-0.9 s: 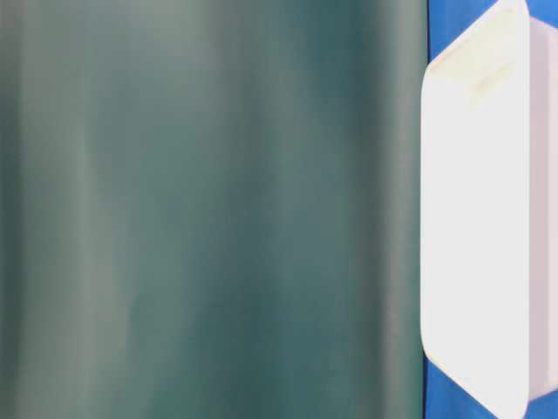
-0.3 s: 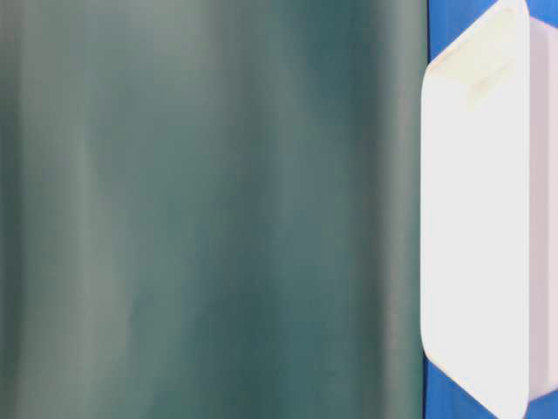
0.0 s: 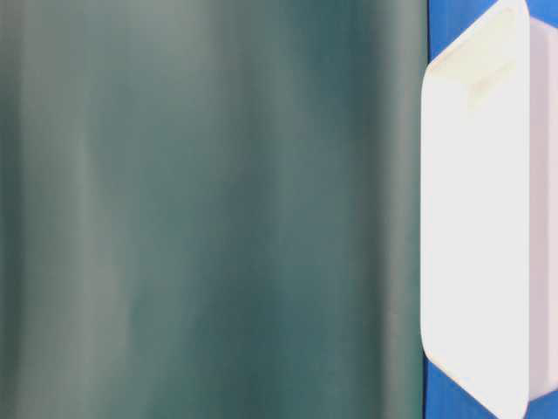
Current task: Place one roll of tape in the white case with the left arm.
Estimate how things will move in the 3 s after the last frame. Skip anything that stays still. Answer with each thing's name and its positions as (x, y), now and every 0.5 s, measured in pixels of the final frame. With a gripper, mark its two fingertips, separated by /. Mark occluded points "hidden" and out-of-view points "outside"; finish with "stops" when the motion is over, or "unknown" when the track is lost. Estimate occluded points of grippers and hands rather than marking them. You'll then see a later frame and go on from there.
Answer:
red tape roll: hidden hidden hidden hidden hidden (523, 223) (387, 224)
black and white gripper: outside outside outside outside outside (556, 222)/(556, 234) (409, 212)/(406, 220)

